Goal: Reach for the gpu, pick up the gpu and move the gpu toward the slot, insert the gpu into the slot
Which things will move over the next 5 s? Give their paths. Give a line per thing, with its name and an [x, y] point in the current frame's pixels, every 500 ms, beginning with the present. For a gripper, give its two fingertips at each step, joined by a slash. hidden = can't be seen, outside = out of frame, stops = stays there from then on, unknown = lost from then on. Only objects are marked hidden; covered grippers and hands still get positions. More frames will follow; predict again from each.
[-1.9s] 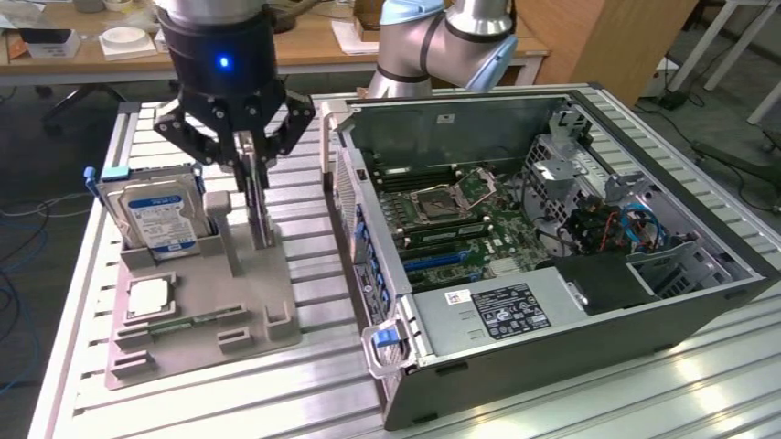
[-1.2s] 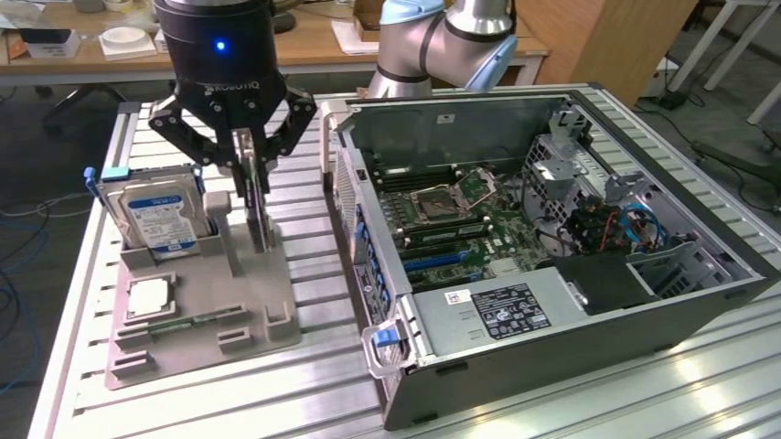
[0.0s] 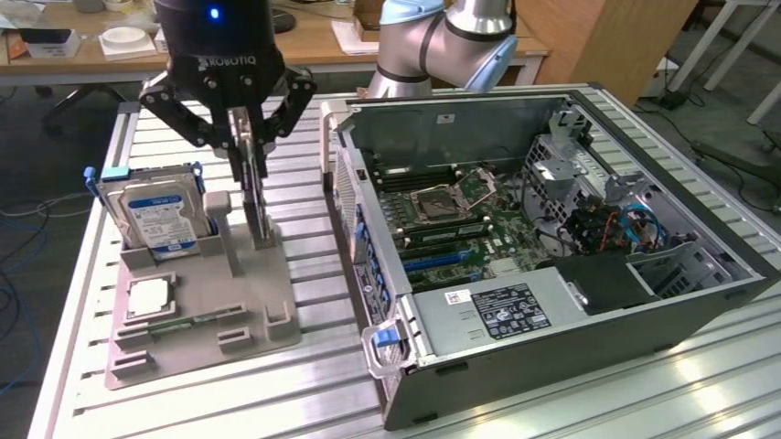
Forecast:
graphics card: [249, 177] [247, 166] [245, 153] [245, 147] [247, 147] [255, 146] [267, 145] [279, 145] [292, 144] [304, 144] [316, 143]
gripper: [260, 179]/[242, 181] [258, 167]/[240, 169] [256, 156]/[237, 158] [256, 152]/[237, 155] [257, 152]/[238, 155] [263, 152]/[244, 154] [272, 151]/[254, 153] [286, 150]/[268, 152] [298, 149]/[280, 151] [310, 148]/[293, 150] [322, 148]/[305, 150]

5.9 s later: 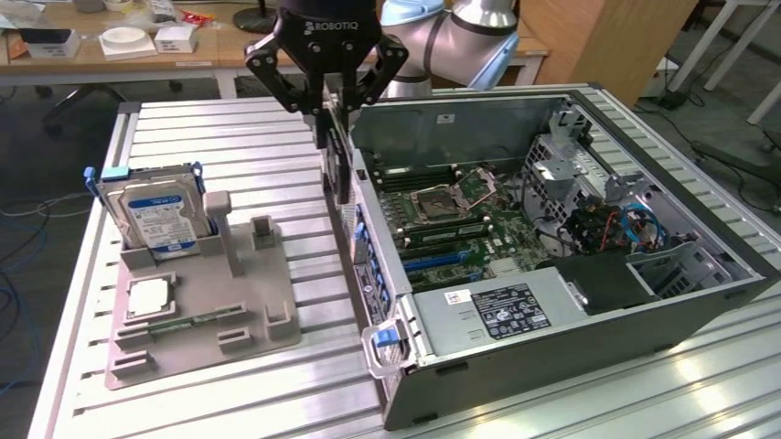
graphics card: [337, 143] [348, 142] [358, 141] [368, 141] [378, 140] [388, 140] [397, 140] [406, 139] [417, 139] [428, 138] [437, 138]
gripper: [340, 147]/[323, 149] [349, 146]/[332, 148] [357, 146]/[341, 148] [366, 146]/[350, 148] [375, 145]/[359, 147] [384, 145]/[369, 147] [392, 145]/[376, 147] [401, 145]/[386, 147] [413, 144]/[398, 146] [425, 143]/[410, 145] [435, 143]/[420, 144]

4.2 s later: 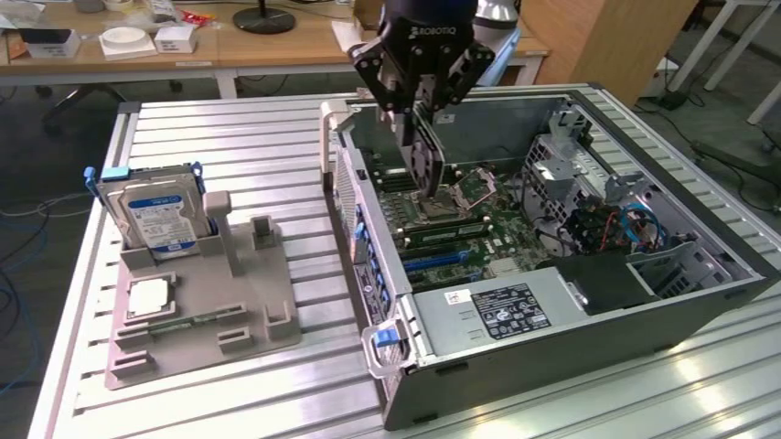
graphics card: [421, 139] [432, 138] [441, 137] [450, 137] [458, 136] [466, 136] [474, 135] [482, 135] [490, 135] [497, 134] [504, 134]
gripper: [418, 144]/[403, 146] [429, 143]/[415, 145] [439, 142]/[424, 144] [448, 142]/[433, 144] [456, 141]/[442, 143] [463, 141]/[449, 142] [471, 140]/[457, 142] [479, 139]/[465, 141] [486, 139]/[473, 140] [494, 138]/[481, 140] [501, 137]/[488, 139]

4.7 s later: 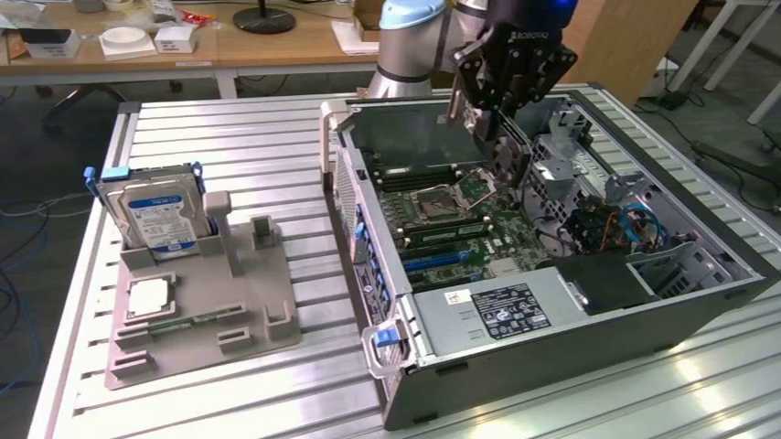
graphics card: [500, 134] [506, 134] [512, 134] [518, 133] [524, 133] stops
gripper: [497, 138]/[483, 140] [503, 137]/[491, 139] [511, 137]/[499, 138] [519, 136]/[506, 138] [526, 135]/[514, 137] stops

